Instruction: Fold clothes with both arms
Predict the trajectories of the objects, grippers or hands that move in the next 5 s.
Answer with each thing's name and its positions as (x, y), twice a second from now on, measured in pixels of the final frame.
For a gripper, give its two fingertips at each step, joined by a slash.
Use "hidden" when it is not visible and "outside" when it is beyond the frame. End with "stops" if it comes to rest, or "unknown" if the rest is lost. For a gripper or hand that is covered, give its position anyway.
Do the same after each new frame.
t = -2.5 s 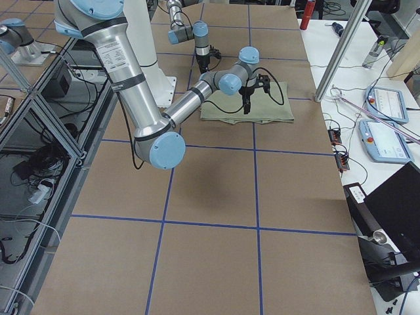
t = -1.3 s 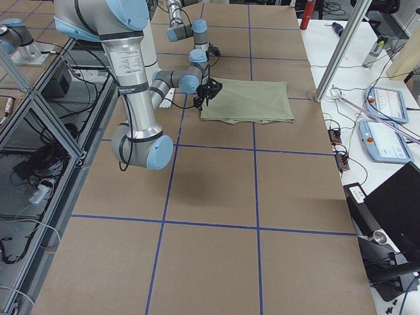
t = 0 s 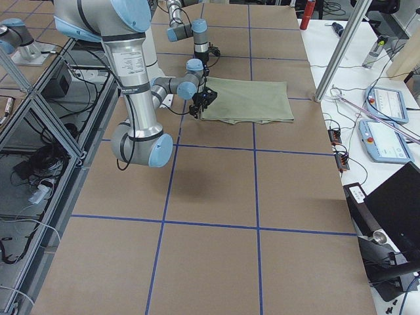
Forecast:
olive green garment: (246, 100) (246, 100) (246, 100) (246, 100) (246, 100) (247, 100) (242, 99) (231, 97) (228, 97) (227, 98) (232, 98)
robot's left gripper: (205, 82)/(205, 82) (205, 82)/(205, 82) (205, 82)/(205, 82) (205, 82)/(205, 82) (204, 82)/(205, 82) (204, 82)/(205, 82) (201, 78)/(201, 79) (185, 72)/(186, 72) (181, 66)/(182, 66) (198, 63)/(198, 63) (217, 68)/(217, 68)
robot's right gripper: (205, 109)/(196, 118) (207, 108)/(198, 117) (207, 108)/(199, 117) (207, 109)/(199, 117) (205, 112)/(202, 115) (205, 112)/(204, 112) (203, 105)/(203, 105) (188, 92)/(188, 93) (184, 88)/(183, 89) (203, 88)/(202, 89) (227, 94)/(227, 95)

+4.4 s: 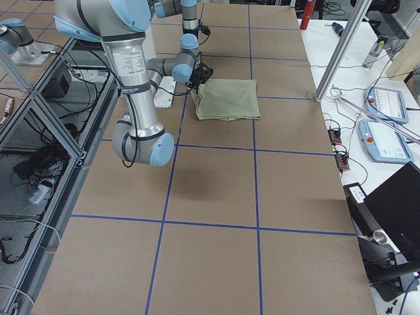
olive green garment: (226, 98) (230, 98) (234, 98) stops
robot's left gripper: (193, 64)/(194, 64) (211, 67)/(212, 67) (228, 69)/(228, 70) (237, 72)/(237, 72) (251, 73)/(253, 73) (261, 64)/(269, 67) (268, 48)/(273, 52) (272, 21)/(273, 27) outside/(258, 5) outside outside
robot's right gripper: (197, 89)/(196, 89) (222, 93)/(221, 94) (238, 94)/(238, 95) (246, 99)/(245, 99) (254, 101)/(252, 104) (267, 98)/(259, 108) (276, 104)/(269, 117) (291, 130)/(290, 145) (282, 172)/(286, 193) (249, 185)/(252, 208) (241, 189)/(243, 212)

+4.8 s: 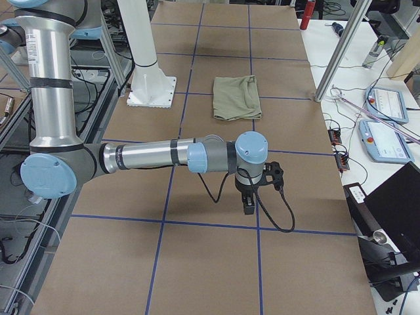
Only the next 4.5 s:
robot's right gripper: (243, 187)/(247, 210) (234, 190)/(235, 213) (230, 192)/(231, 215) (230, 195)/(230, 219) (231, 197)/(231, 221) (226, 205)/(225, 229) (212, 213)/(209, 237) (211, 213)/(208, 238) (215, 207)/(213, 231) (216, 204)/(214, 228)

